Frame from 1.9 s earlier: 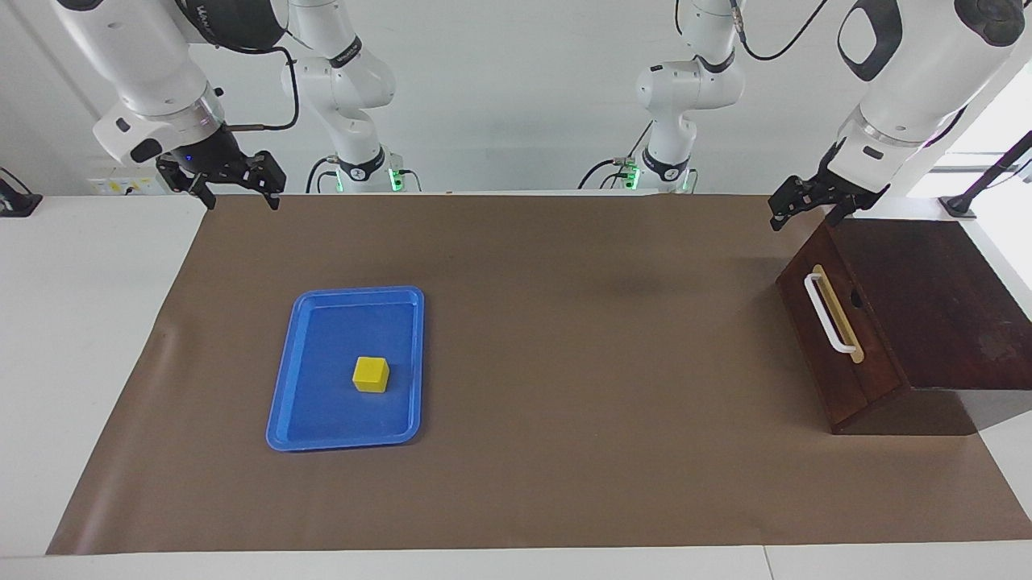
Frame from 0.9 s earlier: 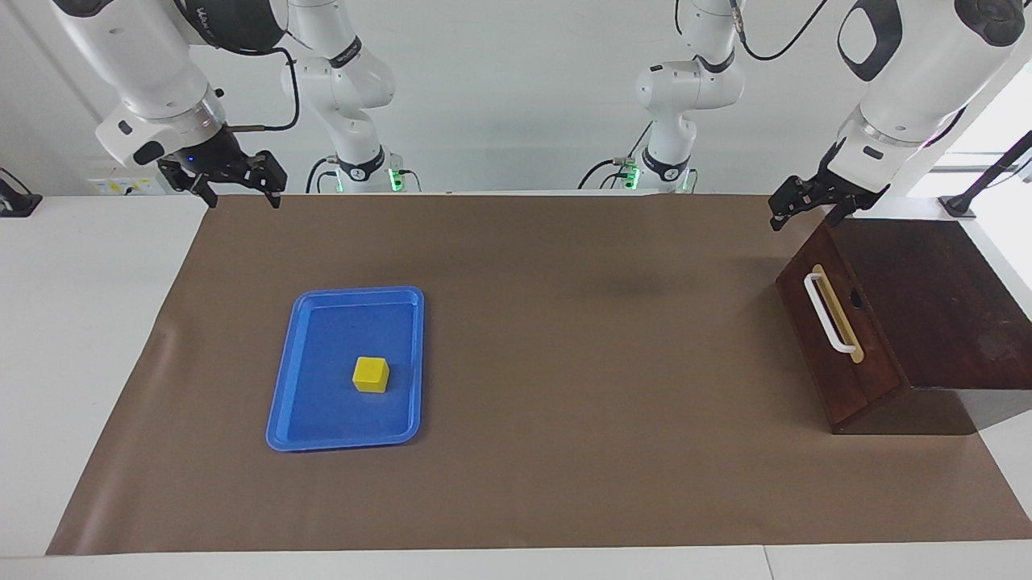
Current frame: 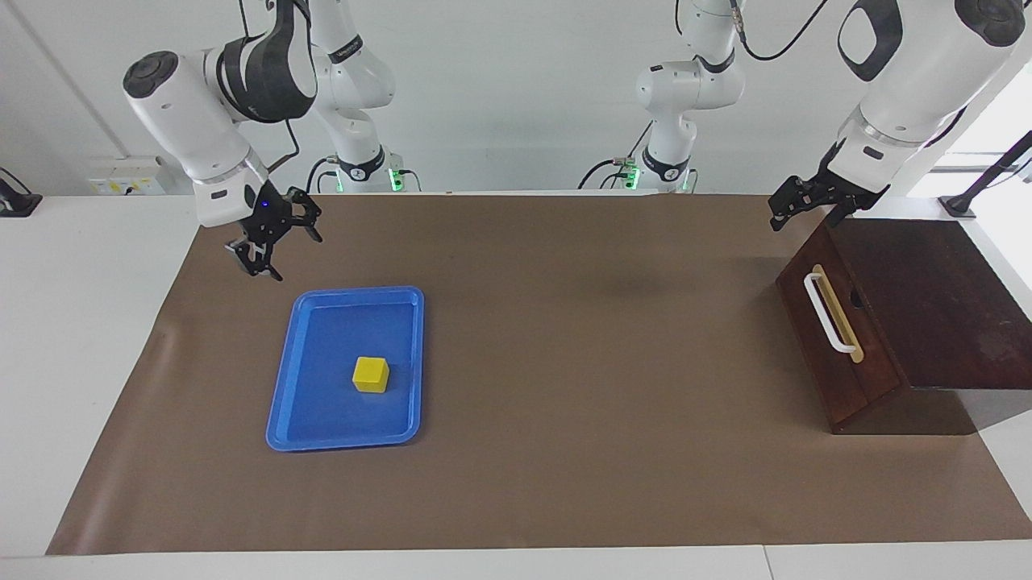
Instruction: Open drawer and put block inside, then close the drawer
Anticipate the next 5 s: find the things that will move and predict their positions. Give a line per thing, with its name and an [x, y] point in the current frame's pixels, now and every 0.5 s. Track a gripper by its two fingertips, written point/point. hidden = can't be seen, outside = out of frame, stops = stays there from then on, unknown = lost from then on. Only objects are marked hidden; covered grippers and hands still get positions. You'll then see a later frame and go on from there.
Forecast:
yellow block: [371, 374] [371, 374] [371, 374] [371, 374] [371, 374] [371, 374] [371, 374] [371, 375] [372, 375] [402, 330] [448, 298]
wooden drawer with white handle: [880, 317] [880, 317] [880, 317] [880, 317] [880, 317] [880, 317] [880, 317] [880, 317] [870, 317] [830, 317] [824, 317]
robot's left gripper: [778, 226]/[829, 222] [778, 226]/[829, 222] [778, 226]/[829, 222] [778, 226]/[829, 222] [780, 227]/[831, 222] [785, 277]/[839, 268] [781, 325]/[834, 318] [784, 331]/[837, 325] [745, 342]/[795, 332] [683, 340]/[731, 329] [693, 333]/[742, 319]
robot's right gripper: [279, 277]/[316, 242] [318, 334]/[339, 294] [334, 366]/[350, 325] [353, 388]/[363, 347] [357, 389]/[365, 349] [361, 394]/[369, 354] [363, 397]/[371, 357] [369, 391]/[374, 367] [376, 384]/[381, 360] [397, 348]/[401, 322] [454, 309]/[454, 283]

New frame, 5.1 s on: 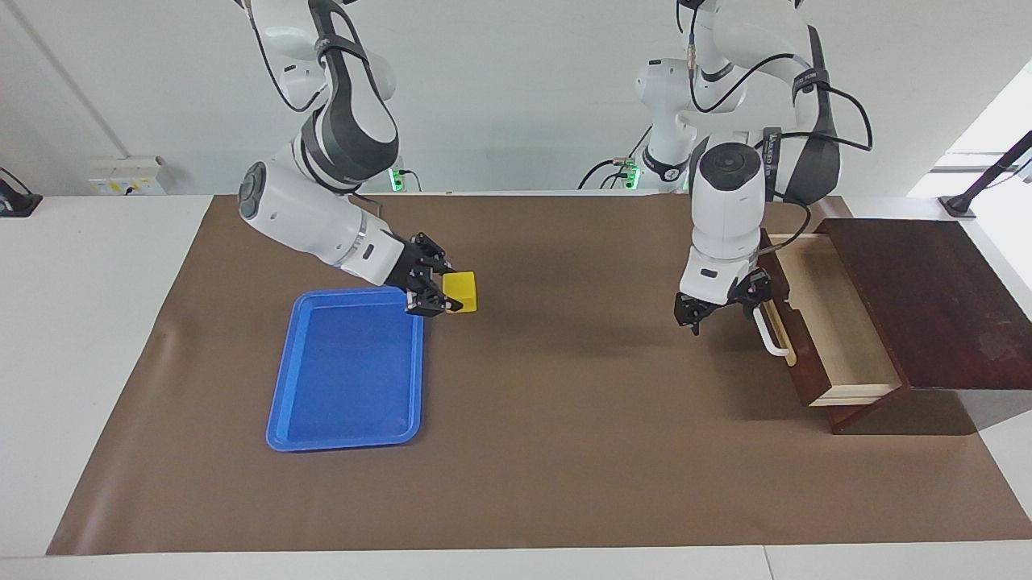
yellow block: [458, 292] [516, 272] [539, 264] [562, 256] [572, 253] [572, 253] [571, 253] [573, 254] [576, 256] [650, 262] [802, 272]
robot's left gripper: [703, 330]/[752, 315] [729, 326]/[775, 309] [702, 324]/[716, 283] [633, 302]/[628, 259] [608, 277]/[602, 237] [592, 268]/[586, 230] [584, 266]/[580, 241] [584, 266]/[580, 244] [585, 266]/[581, 244] [670, 260]/[662, 237] [852, 261]/[835, 238]
robot's right gripper: [465, 305]/[464, 279] [517, 286]/[514, 261] [560, 269]/[558, 245] [570, 267]/[568, 243] [572, 267]/[570, 243] [571, 267]/[569, 243] [571, 267]/[569, 243] [571, 267]/[569, 244] [563, 277]/[562, 236] [553, 281]/[553, 239] [475, 290]/[487, 243]

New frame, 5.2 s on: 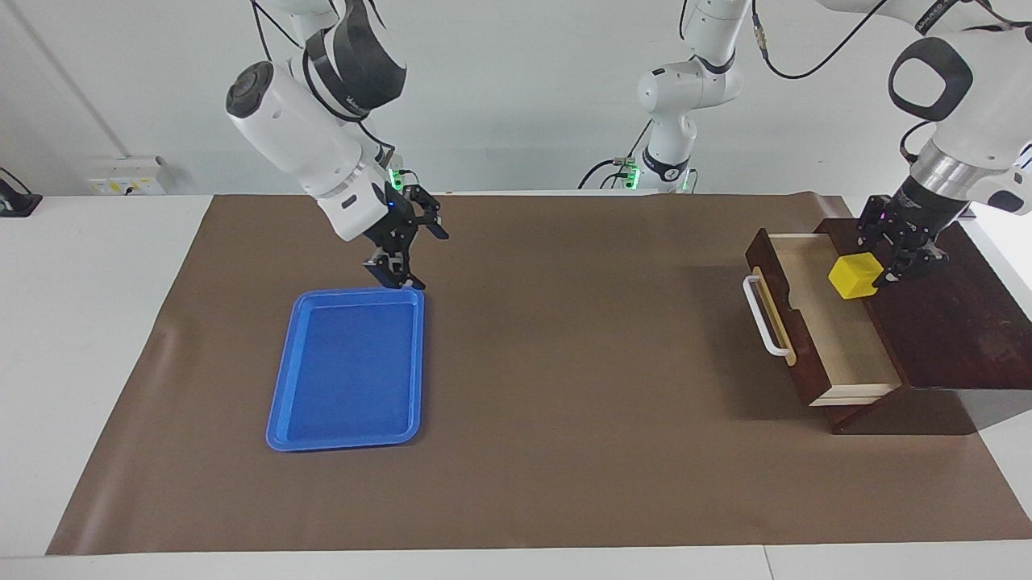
yellow block: [855, 275] [830, 302] [816, 303] [810, 299] [812, 302] [815, 303] [825, 302] hidden hidden hidden hidden
wooden drawer with white handle: [824, 317] [824, 317] [824, 317] [824, 317] [824, 317] [824, 317] [833, 316] [864, 317] [880, 317] stops
robot's left gripper: [880, 280]/[860, 257] [847, 314]/[832, 290] [832, 315]/[820, 291] [830, 310]/[817, 282] [856, 297]/[832, 257] [763, 324]/[751, 283] [795, 330]/[780, 290] [845, 326]/[823, 287] [859, 323]/[838, 284] [855, 306]/[845, 267] [801, 259]/[830, 232]
robot's right gripper: [425, 287]/[446, 241] [309, 283]/[347, 241] [235, 253]/[287, 221] [228, 214]/[285, 203] [221, 203]/[277, 203] [225, 226]/[281, 226] stops

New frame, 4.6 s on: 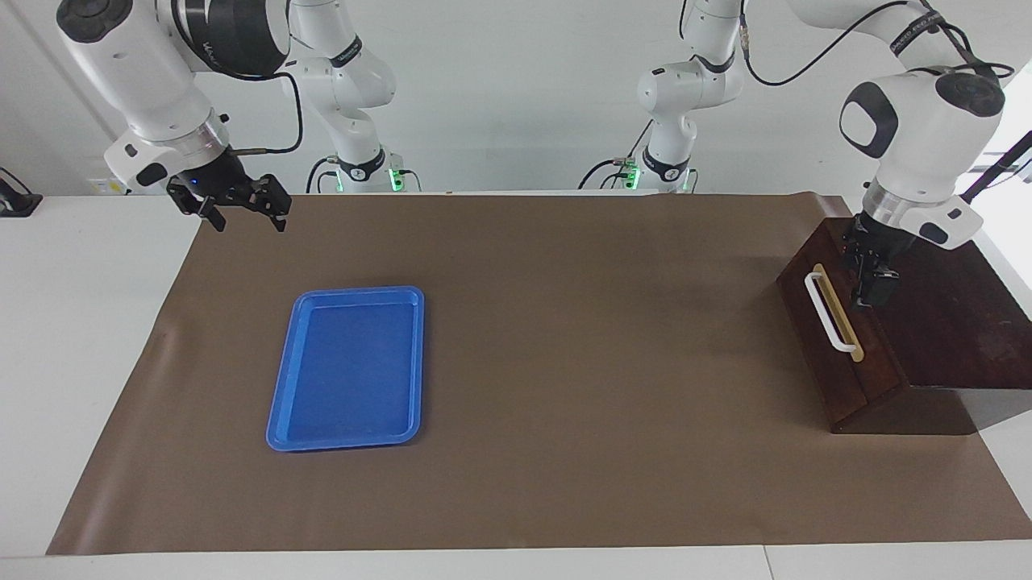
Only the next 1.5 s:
robot's left gripper: [846, 298]/[841, 260] [798, 255]/[832, 231] [786, 238]/[833, 228] [776, 230]/[827, 224]

